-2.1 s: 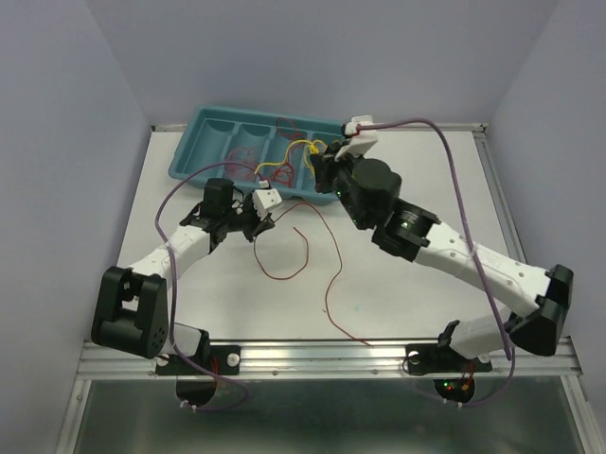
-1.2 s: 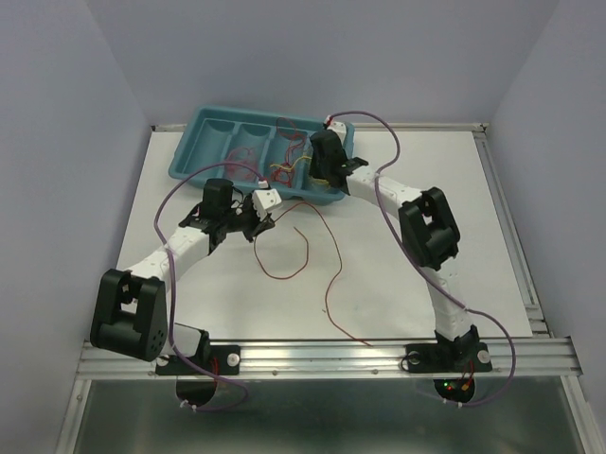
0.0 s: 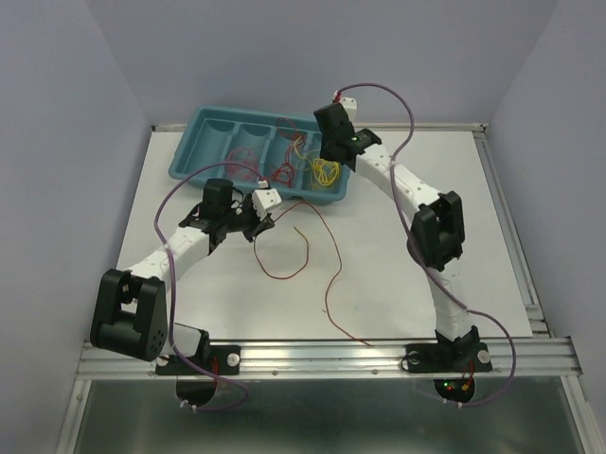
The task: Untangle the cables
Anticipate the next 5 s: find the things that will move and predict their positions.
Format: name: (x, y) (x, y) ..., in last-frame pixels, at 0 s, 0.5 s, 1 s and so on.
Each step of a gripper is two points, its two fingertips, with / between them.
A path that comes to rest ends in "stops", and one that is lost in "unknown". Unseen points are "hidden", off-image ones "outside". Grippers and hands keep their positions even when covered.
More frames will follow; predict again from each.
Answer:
long red cable: (311, 260) (303, 244) (294, 227) (283, 196) (286, 205) (289, 215) (298, 229) (303, 236) stops
robot's left gripper: (275, 224)/(275, 224) (271, 215)/(271, 215) (267, 192)/(267, 192) (263, 171)/(263, 171) (267, 176)/(267, 176) (275, 187)/(275, 187) (296, 204)/(296, 204) (305, 203)/(305, 203) stops
robot's right gripper: (330, 151)/(337, 152) (337, 196)/(361, 196) (315, 210)/(335, 204) (305, 211)/(323, 202) (301, 211)/(316, 203) (298, 215)/(298, 215) (281, 234)/(281, 234) (279, 234)/(286, 227) (281, 230)/(290, 221) (281, 229)/(291, 220) (283, 229)/(283, 229)

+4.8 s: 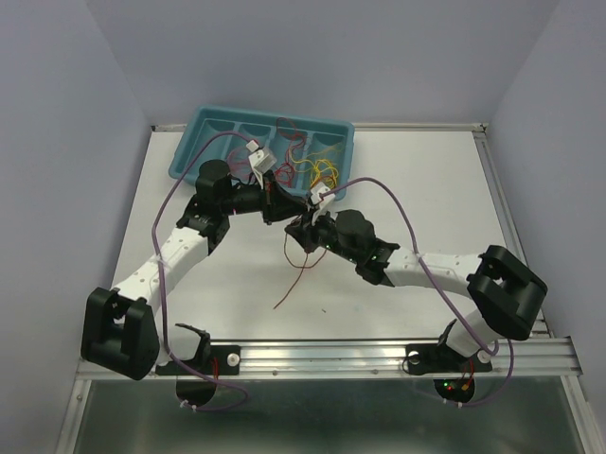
long red cable: (304, 240) (301, 239) (300, 245) (299, 253) (297, 255) (306, 257) (318, 259) (301, 258) (291, 251) (286, 249) (280, 248)
robot's left gripper: (308, 208)/(308, 208) (262, 174)/(277, 185) (248, 150)/(269, 173) (273, 176)/(289, 194) (290, 190)/(299, 197) (294, 209)/(294, 209) (309, 220)/(309, 220) (300, 210)/(300, 210) (286, 188)/(286, 188) (284, 189)/(284, 189) (280, 188)/(280, 188)
robot's right gripper: (286, 226)/(286, 226) (282, 228)/(282, 228) (278, 239)/(278, 239) (278, 247)/(278, 247) (273, 255)/(273, 255) (289, 241)/(289, 241) (322, 228)/(322, 228) (298, 222)/(298, 222) (275, 247)/(280, 241) (256, 249)/(273, 231) (242, 251)/(262, 234)

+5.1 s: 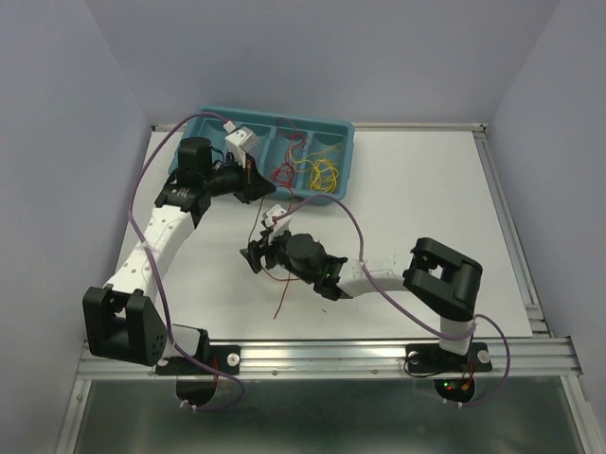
long red cable: (278, 248) (275, 250) (277, 252) (281, 241) (285, 189) (261, 154) (260, 125) (273, 122) (277, 153) (278, 168) (277, 170)
robot's left gripper: (276, 188)/(276, 188) (278, 195)/(278, 195) (280, 199)/(280, 199) (280, 173)/(280, 173) (277, 130)/(277, 130) (250, 95)/(250, 95) (242, 65)/(242, 65) (246, 70)/(246, 70) (253, 101)/(253, 101) (264, 126)/(264, 126) (267, 135)/(267, 135)
robot's right gripper: (240, 248)/(259, 232) (234, 251)/(249, 234) (235, 246)/(241, 239) (254, 218)/(254, 218) (259, 163)/(259, 163) (239, 117)/(239, 117) (248, 85)/(248, 85) (257, 89)/(257, 89) (266, 124)/(266, 124) (277, 140)/(277, 140) (279, 149)/(279, 149)

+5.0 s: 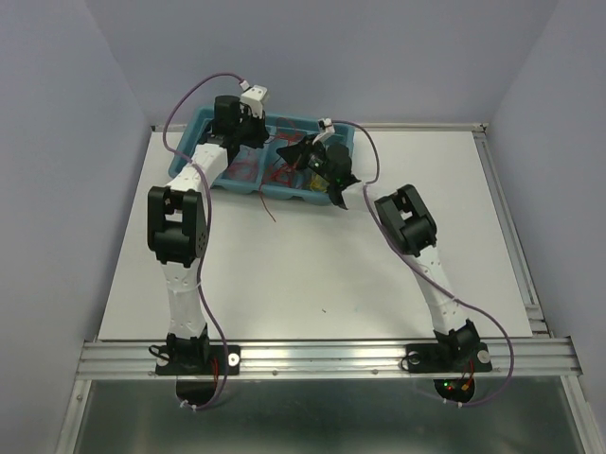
robot's left gripper: (267, 135)/(267, 135) (264, 143)/(264, 143) (274, 152)/(274, 152) (271, 151)/(271, 151) (268, 150)/(268, 150) (266, 148)/(275, 153) (257, 150)/(279, 160) (247, 131)/(272, 142) (260, 163)/(277, 179) (277, 177)/(287, 194) (287, 179)/(288, 180)
robot's right gripper: (279, 149)/(279, 149) (280, 151)/(280, 151) (286, 157)/(293, 157) (279, 150)/(298, 152) (286, 144)/(304, 145) (286, 149)/(297, 150) (287, 159)/(298, 159) stops

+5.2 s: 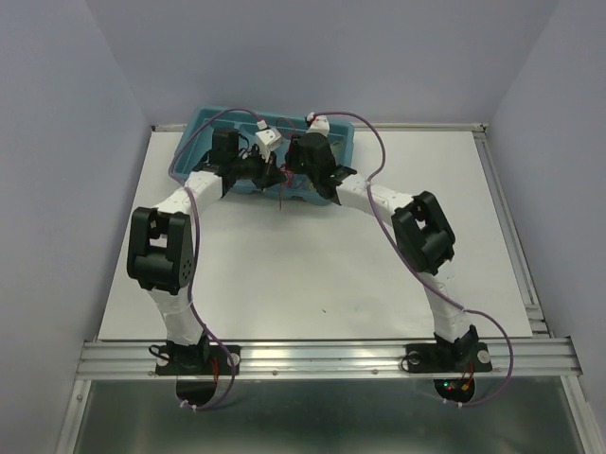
long red cable: (286, 170) (283, 167) (284, 168) (285, 168) (282, 168) (284, 168) (284, 169) (281, 170) (278, 169) (276, 167) (270, 159)
robot's left gripper: (286, 178)/(286, 178) (274, 170)/(274, 170) (276, 172)/(276, 172) (282, 177)/(282, 177) (272, 173)/(272, 173) (279, 178)/(279, 178) (283, 182)/(283, 182) (272, 175)/(272, 175) (265, 172)/(265, 172) (262, 162)/(262, 162) (243, 160)/(243, 160)
robot's right gripper: (288, 155)/(298, 156) (280, 162)/(306, 163) (278, 159)/(306, 160) (278, 145)/(305, 151) (271, 154)/(296, 161) (264, 142)/(285, 155) (263, 130)/(282, 145) (266, 158)/(283, 174) (258, 169)/(271, 188) (270, 147)/(286, 160) (295, 146)/(321, 153)

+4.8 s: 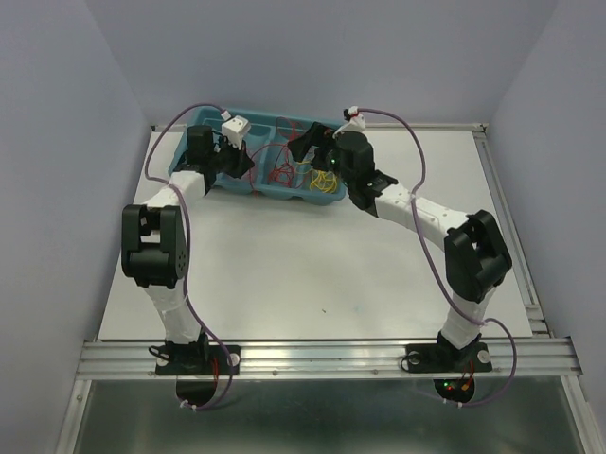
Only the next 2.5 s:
long red cable: (274, 164) (262, 150) (274, 152) (286, 155) (287, 164) (286, 164)
robot's left gripper: (253, 163)/(253, 163) (224, 146)/(224, 146) (255, 143)/(255, 143) (273, 147)/(273, 147) (276, 164)/(279, 166) (253, 133)/(274, 143)
robot's right gripper: (290, 142)/(315, 149) (300, 148)/(327, 155) (305, 156)/(331, 163) (321, 166)/(348, 175) (326, 160)/(353, 170) (334, 173)/(362, 181)

